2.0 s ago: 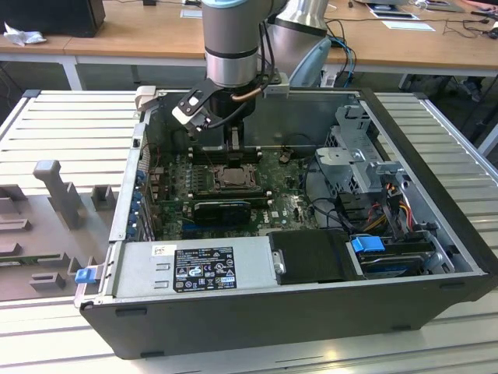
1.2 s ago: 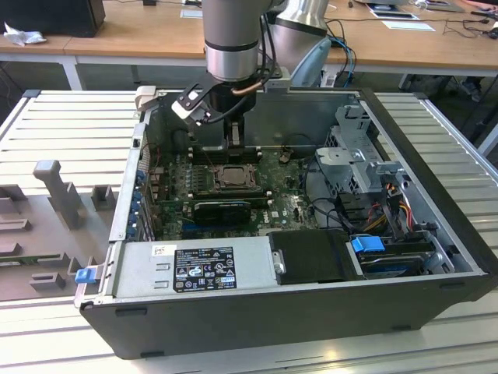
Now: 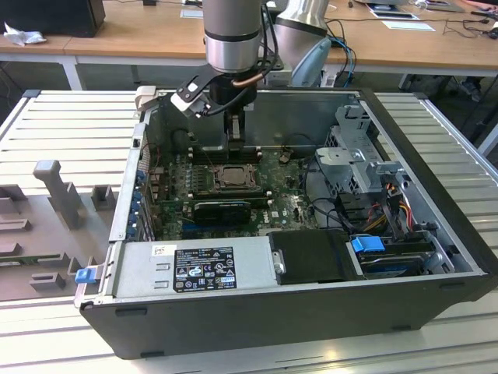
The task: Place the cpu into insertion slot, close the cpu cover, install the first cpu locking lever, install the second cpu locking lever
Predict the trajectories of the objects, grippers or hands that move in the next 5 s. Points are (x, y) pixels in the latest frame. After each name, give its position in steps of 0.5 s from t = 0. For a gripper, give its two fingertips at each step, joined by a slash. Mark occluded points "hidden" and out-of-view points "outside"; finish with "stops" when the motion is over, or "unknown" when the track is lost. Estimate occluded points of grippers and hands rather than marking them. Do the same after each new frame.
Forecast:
gripper: (235, 158)/(235, 158) (235, 156)/(235, 156) (235, 153)/(235, 153) (235, 149)/(235, 149) stops

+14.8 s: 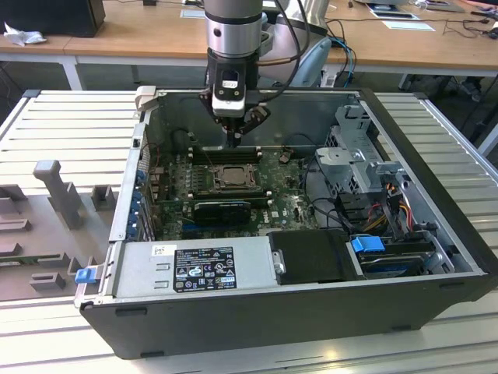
gripper: (234, 147)/(234, 147) (234, 146)/(234, 146) (233, 146)/(233, 146) (233, 146)/(233, 146) (233, 146)/(233, 146) (232, 146)/(232, 146) (232, 146)/(232, 146) (232, 145)/(231, 145) (228, 146)/(227, 146) (220, 146)/(220, 146) (213, 147)/(213, 147)

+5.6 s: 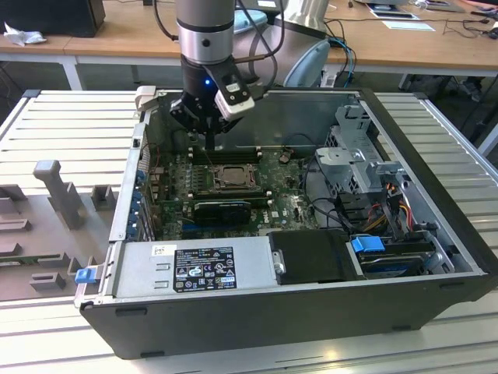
metal CPU locking lever: (207, 157) (207, 157) (207, 157) (207, 157) (207, 157) (207, 157) (208, 156) (209, 155) (213, 156) (220, 157) (227, 158)
gripper: (211, 149)/(210, 149) (207, 151)/(207, 151) (198, 152)/(198, 152) (195, 153)/(194, 153) (193, 153)/(193, 153) (192, 151)/(192, 151) (192, 149)/(192, 149) (195, 147)/(195, 147) (206, 147)/(206, 147) (219, 147)/(219, 147) (222, 144)/(221, 144)

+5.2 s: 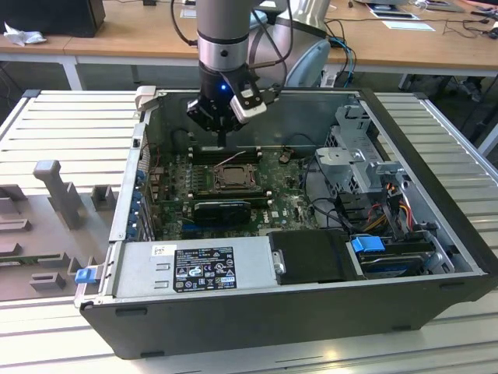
gripper: (222, 146)/(222, 146) (224, 149)/(224, 149) (227, 152)/(227, 152) (230, 154)/(230, 154) (233, 155)/(233, 155) (236, 156)/(236, 156) (237, 157)/(237, 157) (238, 158)/(238, 158) (239, 160)/(239, 160) stops

